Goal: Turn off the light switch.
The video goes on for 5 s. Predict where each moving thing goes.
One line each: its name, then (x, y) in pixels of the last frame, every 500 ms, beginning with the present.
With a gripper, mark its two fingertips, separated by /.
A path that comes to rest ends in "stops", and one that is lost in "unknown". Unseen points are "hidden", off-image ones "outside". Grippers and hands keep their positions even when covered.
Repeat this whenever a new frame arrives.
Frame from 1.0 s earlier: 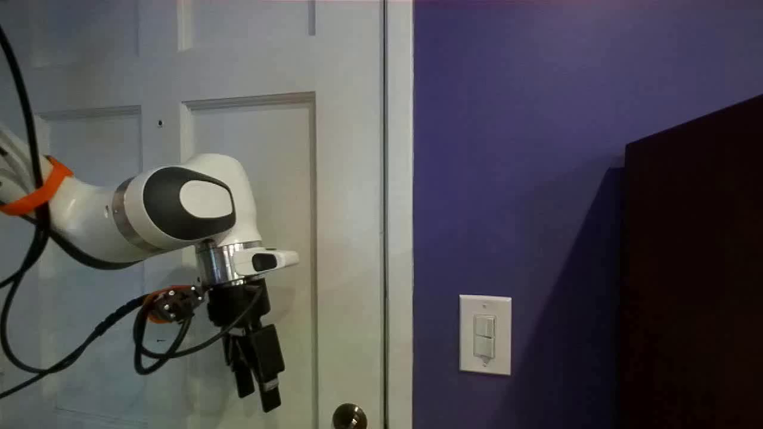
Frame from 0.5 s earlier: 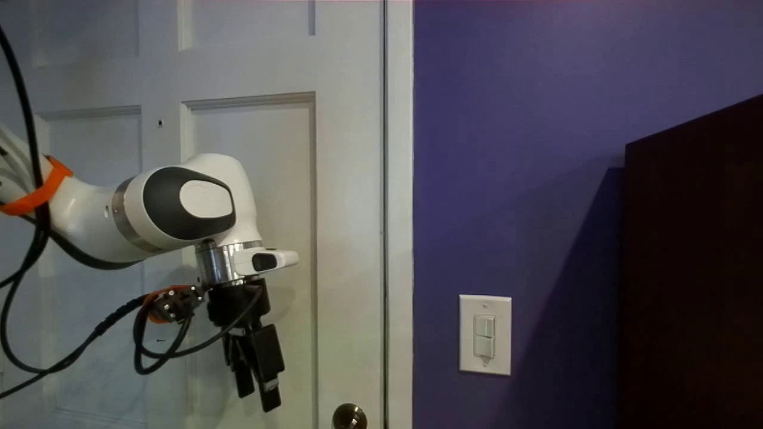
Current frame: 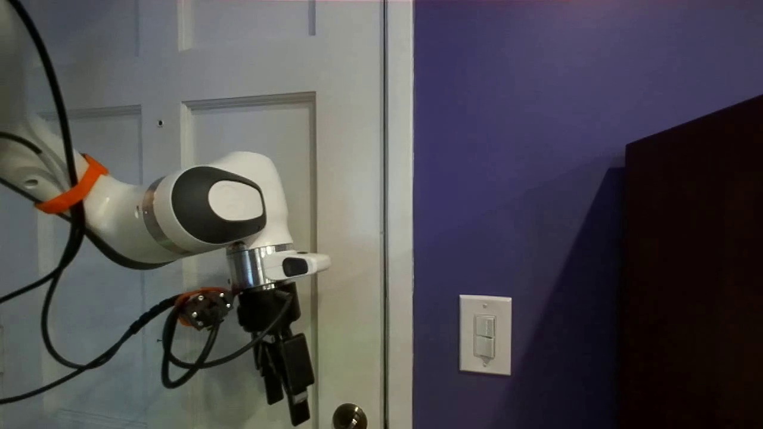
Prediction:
gripper: (300, 419)/(277, 401) outside/(341, 408) outside/(380, 394) outside/(384, 395) outside/(397, 397) outside/(432, 373) (491, 411)/(460, 357) (489, 408)/(466, 367) (484, 392)/(477, 378) (487, 364)/(487, 363) (487, 362)/(487, 362)

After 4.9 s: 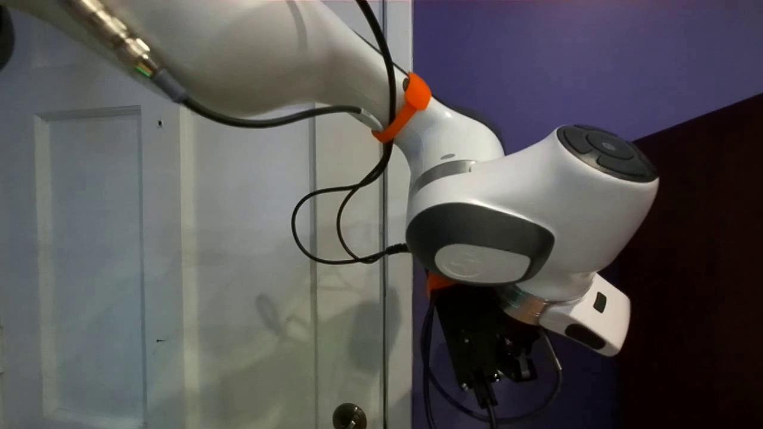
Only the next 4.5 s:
gripper: (487, 362)/(487, 361) (486, 359)/(486, 359) (485, 358)/(485, 358) (488, 356)/(488, 356) (494, 354)/(494, 354) (497, 356)/(496, 356) (501, 364)/(499, 361) (516, 351)/(496, 321) (535, 338)/(484, 284) (543, 314)/(478, 263)

